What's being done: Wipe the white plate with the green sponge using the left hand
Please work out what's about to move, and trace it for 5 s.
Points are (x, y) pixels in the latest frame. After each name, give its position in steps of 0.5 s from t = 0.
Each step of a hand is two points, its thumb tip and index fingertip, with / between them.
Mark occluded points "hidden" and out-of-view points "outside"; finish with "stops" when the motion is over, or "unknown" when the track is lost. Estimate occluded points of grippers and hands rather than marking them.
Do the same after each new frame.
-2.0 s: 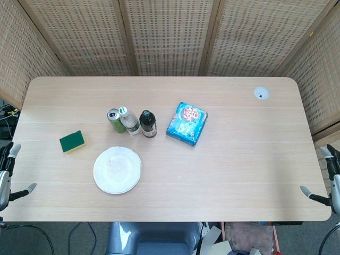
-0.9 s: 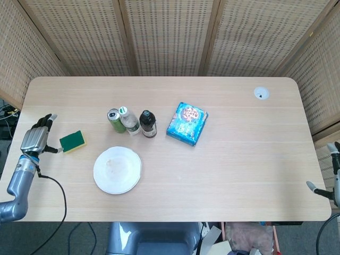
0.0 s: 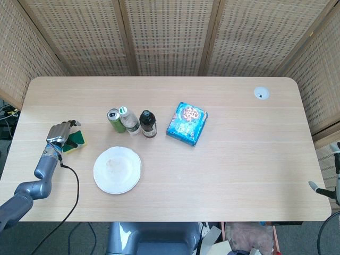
green and yellow sponge: (73, 142) (72, 143) (73, 138) (103, 155) (118, 163) (115, 162) (113, 157) (113, 160) (112, 159) (112, 160) (112, 165)
left robot hand: (82, 146)/(80, 125) (82, 148)/(80, 132) (84, 142)/(82, 127) (109, 163)/(114, 147) (123, 171)/(128, 155) (122, 169)/(125, 153) (119, 164)/(120, 147) (118, 167)/(120, 151) (118, 166)/(120, 149) (118, 167)/(120, 151) (118, 171)/(120, 155)
right robot hand: (309, 182)/(330, 145) (309, 181)/(330, 145) (309, 182)/(330, 145) (312, 182)/(335, 145) (314, 183)/(338, 145) stops

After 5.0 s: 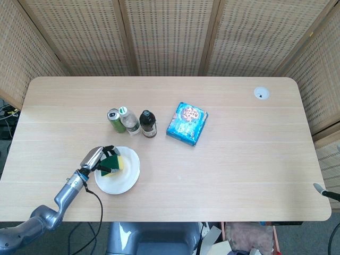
green and yellow sponge: (112, 165) (116, 166) (118, 165) (121, 158) (123, 166) (120, 161) (120, 164) (120, 161) (120, 162) (121, 160) (120, 166)
left robot hand: (118, 171)/(120, 155) (124, 173)/(126, 157) (126, 173)/(130, 157) (129, 166)/(133, 151) (131, 174)/(134, 158) (127, 168)/(131, 152) (127, 171)/(130, 156) (127, 169)/(130, 153) (127, 170)/(129, 154) (128, 168)/(130, 152) (127, 173)/(130, 158)
right robot hand: (314, 184)/(338, 146) (313, 184)/(336, 146) (312, 184)/(335, 146) stops

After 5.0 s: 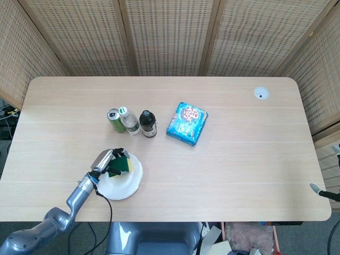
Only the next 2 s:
green and yellow sponge: (120, 166) (115, 158) (92, 146) (86, 146) (86, 146)
left robot hand: (127, 173)/(130, 158) (122, 166)/(124, 150) (98, 156)/(102, 137) (85, 156)/(90, 123) (72, 159)/(67, 122)
right robot hand: (310, 184)/(333, 146) (311, 184)/(333, 146) (307, 185)/(328, 146) (307, 184)/(327, 146) (305, 183)/(325, 145)

